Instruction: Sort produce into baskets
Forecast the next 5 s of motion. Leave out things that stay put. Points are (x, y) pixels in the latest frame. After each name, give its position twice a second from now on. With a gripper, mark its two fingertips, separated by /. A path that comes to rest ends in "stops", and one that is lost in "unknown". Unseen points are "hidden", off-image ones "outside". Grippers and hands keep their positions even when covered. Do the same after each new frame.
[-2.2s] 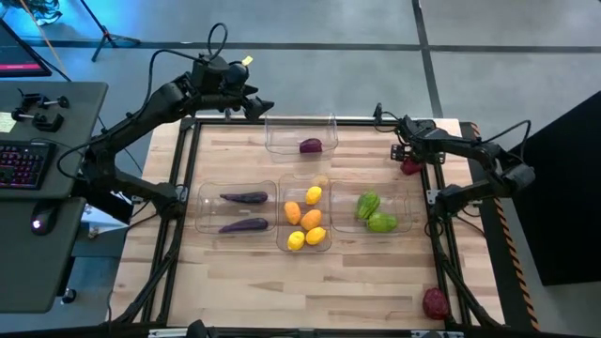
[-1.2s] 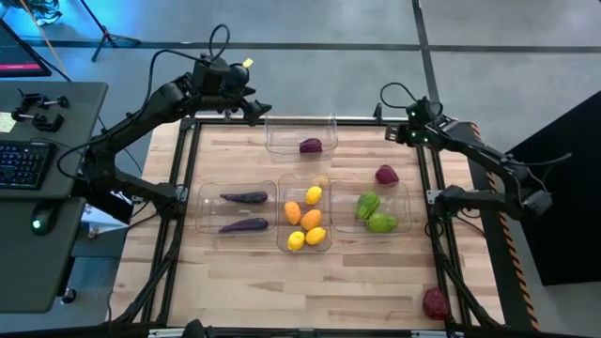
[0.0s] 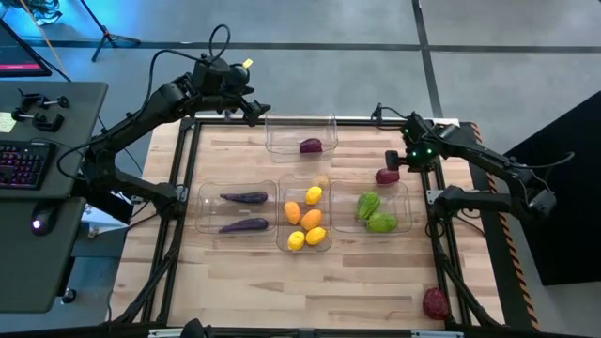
purple-red onion: (387, 176) (387, 176) (388, 176) (389, 176) (388, 176) (386, 175) (368, 169) (327, 156) (287, 143) stops
robot's left gripper: (254, 91)/(269, 106) (254, 92)/(268, 108) (254, 92)/(268, 109) (254, 92)/(268, 109) (254, 92)/(268, 109) (254, 92)/(268, 109) (254, 92)/(268, 109) (257, 96)/(270, 112) (265, 110)/(271, 130) (270, 126)/(276, 139) (269, 114)/(275, 131)
robot's right gripper: (389, 169)/(408, 171) (388, 172)/(407, 180) (385, 168)/(402, 178) (385, 170)/(402, 182) (379, 170)/(396, 182) (373, 173)/(391, 181) (363, 150)/(377, 154) (310, 118)/(323, 120) (301, 104)/(313, 102) (330, 140)/(343, 130) (365, 207)/(377, 203)

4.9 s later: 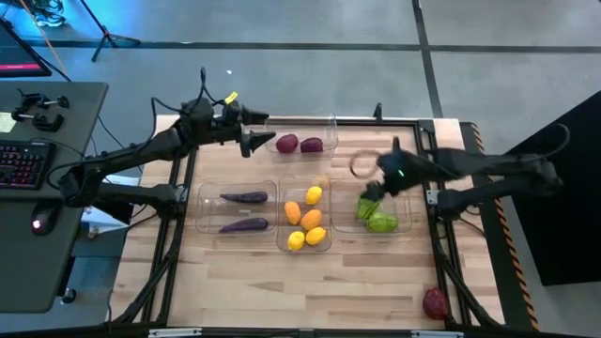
dark red round fruit: (436, 303) (436, 303) (436, 303) (436, 303) (436, 303) (436, 304) (428, 298) (414, 279) (407, 268) hidden hidden
robot's right gripper: (359, 193)/(372, 188) (376, 249)/(390, 244) (392, 267)/(409, 261) (404, 284)/(424, 275) (425, 309)/(444, 296) (431, 319)/(447, 304) (421, 307)/(436, 292) (405, 283)/(420, 270) (396, 272)/(413, 260) (387, 271)/(407, 256) (384, 266)/(404, 252)

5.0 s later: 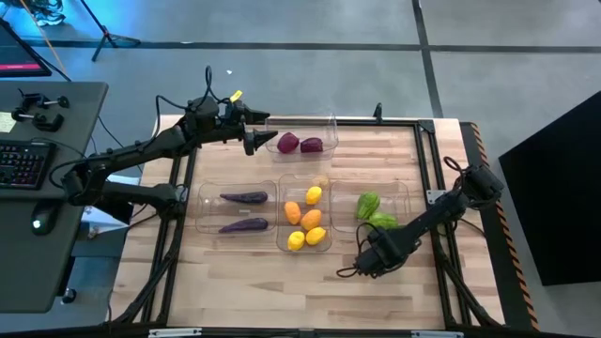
dark red round fruit: hidden hidden hidden (330, 168) (309, 112) (308, 110) (303, 132) stops
robot's left gripper: (270, 116)/(277, 131) (270, 116)/(277, 131) (270, 116)/(277, 131) (270, 116)/(277, 130) (246, 85)/(251, 103) (237, 95)/(244, 108) (247, 104)/(253, 120) (258, 117)/(259, 135) (243, 145)/(237, 160) (237, 156)/(232, 169) (239, 163)/(232, 175)
robot's right gripper: (384, 266)/(404, 252) (381, 259)/(399, 248) (390, 292)/(399, 278) (326, 181)/(335, 175) (300, 119)/(311, 119) (299, 119)/(309, 116) (305, 111)/(317, 109) (340, 108)/(351, 100) (360, 117)/(371, 109) (363, 134)/(373, 126) (390, 168)/(394, 154)

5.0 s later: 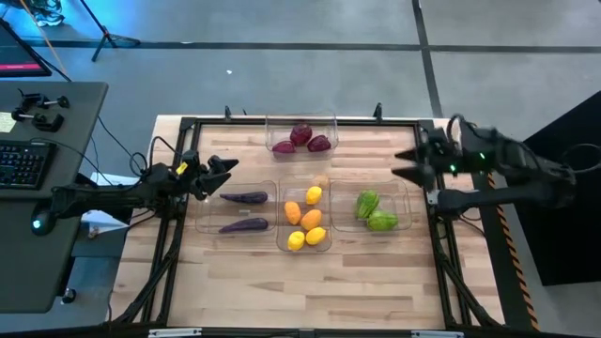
robot's left gripper: (239, 163)/(232, 175) (240, 164)/(233, 175) (240, 164)/(233, 175) (240, 164)/(234, 176) (228, 163)/(218, 175) (225, 163)/(213, 176) (226, 161)/(214, 173) (230, 179)/(217, 197) (237, 191)/(231, 217) (238, 185)/(234, 208) (238, 185)/(235, 208)
robot's right gripper: (390, 168)/(394, 154) (390, 195)/(384, 177) (382, 203)/(376, 187) stops

